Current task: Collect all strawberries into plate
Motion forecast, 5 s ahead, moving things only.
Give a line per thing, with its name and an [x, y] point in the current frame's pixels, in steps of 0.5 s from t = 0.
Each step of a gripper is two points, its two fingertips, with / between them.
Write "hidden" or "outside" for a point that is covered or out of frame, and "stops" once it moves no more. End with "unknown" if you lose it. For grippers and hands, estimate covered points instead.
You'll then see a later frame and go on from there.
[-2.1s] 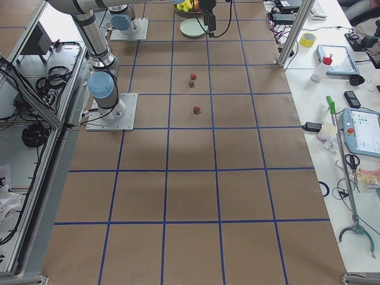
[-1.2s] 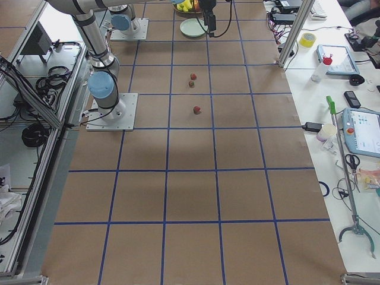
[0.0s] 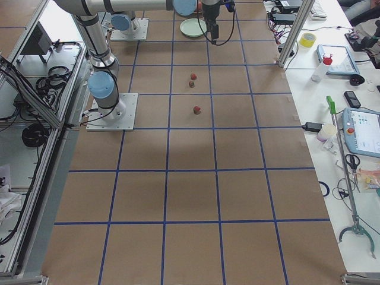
red strawberry: [193, 77] [193, 77] [193, 77] [193, 75] [191, 67] [190, 59] [189, 55] [189, 56] hidden hidden hidden
dark red-green strawberry: [191, 84] [191, 84] [191, 84] [191, 84] [191, 84] [191, 84] [191, 84] [191, 84] [191, 84] [193, 80] [198, 73]
robot's right gripper: [209, 32]/[214, 43] [207, 53]/[209, 65] [200, 65]/[200, 74] [193, 70]/[194, 77] [194, 70]/[194, 74] [190, 53]/[189, 56] [189, 52]/[188, 56] [194, 49]/[192, 59] [193, 69]/[192, 80] [190, 78]/[189, 87] [194, 78]/[193, 82]

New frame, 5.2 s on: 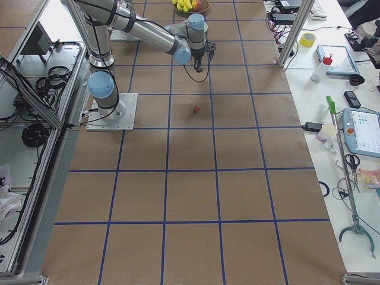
dark red-green strawberry: [199, 70] [197, 56] [194, 48] [193, 51] stops
red strawberry: [197, 110] [197, 110] [197, 110] [197, 110] [197, 110] [197, 110] [197, 110] [197, 107] [197, 85] [198, 63] [200, 54]
robot's right gripper: [198, 69]/[197, 73] [195, 46]/[194, 49] [193, 45]/[192, 49] [194, 44]/[191, 51] [206, 54]/[205, 64] [202, 86]/[203, 97] [196, 100]/[196, 111] [195, 105]/[195, 111] [198, 87]/[199, 91] [197, 54]/[196, 58] [201, 52]/[201, 55]

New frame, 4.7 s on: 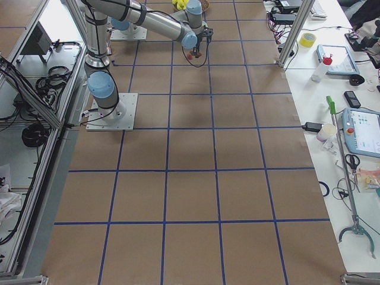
robot's left gripper: outside outside outside outside outside outside/[199, 5] [206, 18]/[207, 24] [207, 36]/[205, 42] [209, 47]/[206, 53] [207, 52]/[204, 58] [204, 56]/[202, 59]
robot's right gripper: [197, 53]/[196, 57] [203, 51]/[202, 54] [201, 51]/[200, 54] [197, 50]/[195, 58] [199, 43]/[196, 53] [208, 52]/[206, 63] [217, 32]/[218, 44] [211, 18]/[214, 30] [210, 25]/[213, 37] [210, 29]/[213, 40] [208, 28]/[210, 40]

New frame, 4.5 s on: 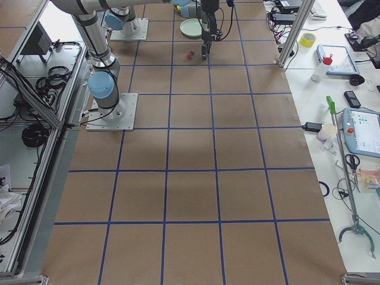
robot's left gripper: [206, 53]/[203, 59] [204, 56]/[203, 59] [210, 39]/[209, 42] [204, 16]/[204, 19] [195, 20]/[194, 22] [196, 18]/[196, 23] [200, 21]/[201, 29] [195, 34]/[202, 40] [188, 42]/[197, 48] [185, 46]/[194, 52] [185, 50]/[193, 54]
robot's right gripper: [210, 29]/[213, 40] [207, 28]/[210, 39] [205, 28]/[208, 39] stops

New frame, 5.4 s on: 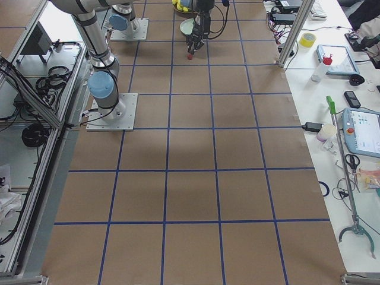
dark red-green strawberry: [192, 53] [193, 42] [194, 32] [195, 24] hidden hidden hidden hidden hidden hidden hidden
robot's left gripper: [188, 52]/[191, 53] [195, 39]/[198, 41] [197, 22]/[199, 25] [191, 20]/[193, 22] [190, 16]/[196, 23] [195, 25]/[200, 33] [193, 43]/[196, 50] [188, 49]/[190, 56] [187, 52]/[188, 58] [189, 54]/[190, 57] [200, 38]/[201, 41]

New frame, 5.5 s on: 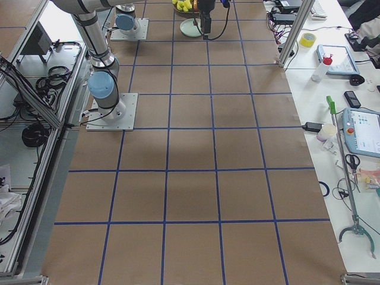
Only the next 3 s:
robot's left gripper: [201, 17]/[202, 19] [192, 21]/[192, 23] [196, 13]/[197, 20] outside/[206, 1] outside outside outside

